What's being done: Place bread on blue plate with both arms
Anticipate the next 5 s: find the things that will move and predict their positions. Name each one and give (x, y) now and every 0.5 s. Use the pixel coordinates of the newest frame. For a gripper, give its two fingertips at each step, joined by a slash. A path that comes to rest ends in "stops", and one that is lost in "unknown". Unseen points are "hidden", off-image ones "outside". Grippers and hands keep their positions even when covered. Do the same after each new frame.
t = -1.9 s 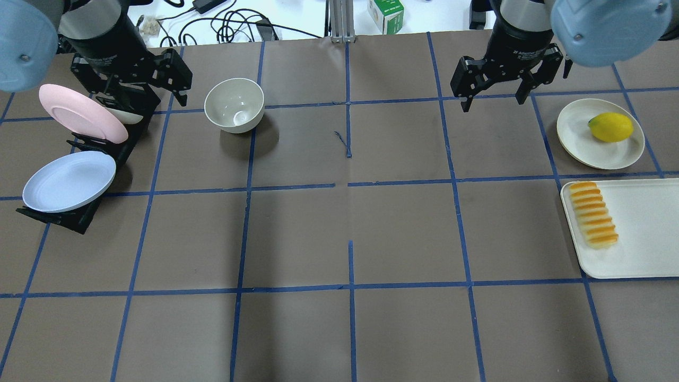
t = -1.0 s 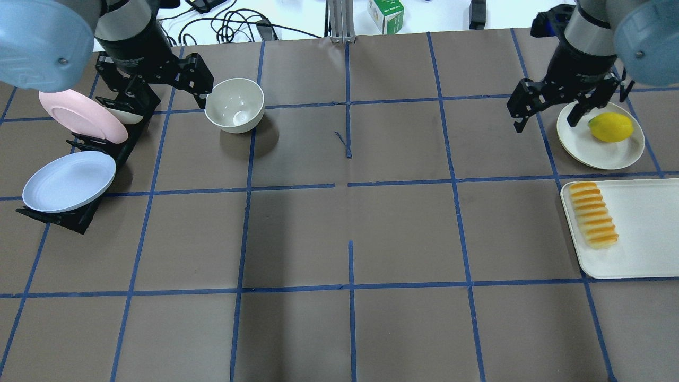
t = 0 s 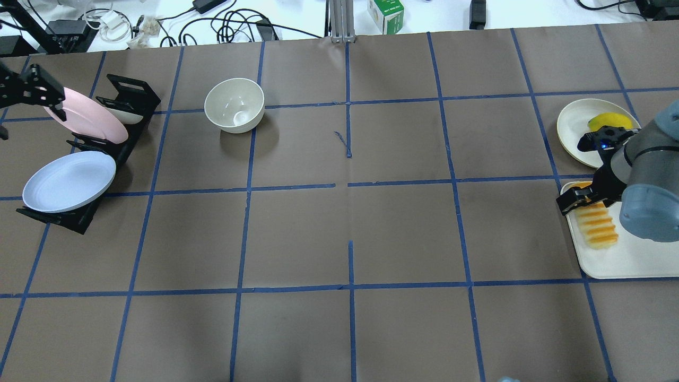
blue plate: (69, 181) (69, 181) (69, 181) (69, 181) (70, 181) (73, 180) (68, 182) (69, 184) (101, 182) (133, 180) (181, 179)
striped bread loaf: (593, 214) (593, 214) (593, 214) (597, 214) (606, 205) (629, 160) (621, 131) (608, 106) (570, 103) (531, 101) (501, 103)
robot's left gripper: (11, 134)/(64, 117) outside/(36, 141) outside/(34, 164) (11, 195)/(42, 174) (32, 193)/(41, 186) (37, 193)/(37, 193) (26, 199)/(26, 199) (16, 198)/(16, 198) (6, 205)/(6, 205) (42, 209)/(42, 209) (147, 178)/(147, 178)
robot's right gripper: (563, 209)/(603, 203) (566, 210)/(605, 200) (571, 214)/(609, 202) (578, 221)/(612, 213) (596, 213)/(604, 211) (622, 163)/(629, 162) (617, 130)/(622, 129) (600, 110)/(606, 109) (570, 96)/(576, 96) (510, 101)/(516, 100) (499, 108)/(505, 107)

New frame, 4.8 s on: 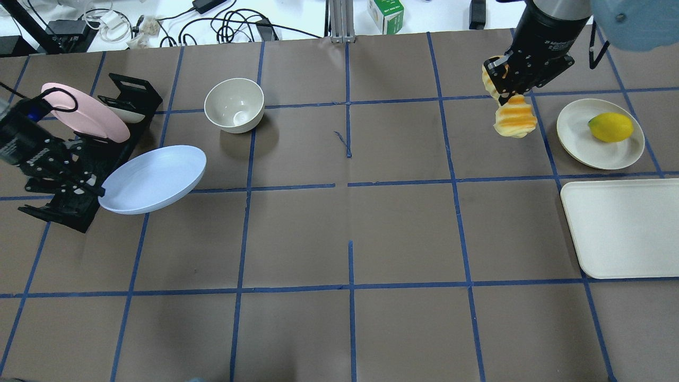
blue plate: (152, 179) (221, 180) (290, 180) (341, 182) stops
striped bread loaf: (509, 100) (491, 107) (472, 114) (456, 121) (431, 132) (386, 153) (346, 174) stops
robot's left gripper: (104, 195)/(104, 195) (208, 157)/(208, 157) (284, 168)/(284, 168) (302, 195)/(304, 194) (288, 181)/(314, 168) (254, 154)/(293, 142) (205, 150)/(256, 143) (186, 140)/(240, 138) (185, 134)/(239, 133) (186, 130)/(239, 129) (186, 128)/(239, 128)
robot's right gripper: (503, 104)/(508, 104) (484, 113)/(490, 112) (456, 123)/(462, 122) (450, 126)/(455, 125) (433, 134)/(439, 134) (379, 150)/(384, 150) (343, 174)/(348, 175) (327, 173)/(359, 178) (366, 139)/(406, 143) (434, 111)/(481, 107) (449, 99)/(500, 92)

